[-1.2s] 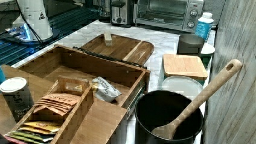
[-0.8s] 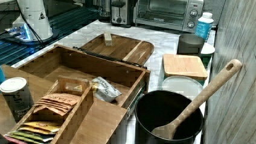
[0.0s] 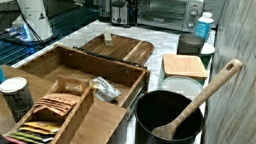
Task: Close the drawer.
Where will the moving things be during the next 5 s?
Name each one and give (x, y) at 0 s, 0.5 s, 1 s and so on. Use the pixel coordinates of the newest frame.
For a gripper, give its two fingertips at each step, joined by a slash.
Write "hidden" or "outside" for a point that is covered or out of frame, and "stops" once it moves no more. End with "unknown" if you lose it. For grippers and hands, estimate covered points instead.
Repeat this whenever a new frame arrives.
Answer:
wooden drawer with black handle: (87, 76) (87, 76) (87, 76) (87, 76) (87, 76) (77, 86) (66, 96) (56, 107) (54, 109) stops
black robot gripper: (134, 23)/(136, 23) (127, 36)/(129, 36) (120, 49)/(122, 49) (113, 56)/(116, 56) (106, 59)/(110, 60) (97, 68)/(101, 69) (88, 77)/(92, 78) (79, 86)/(83, 87) stops

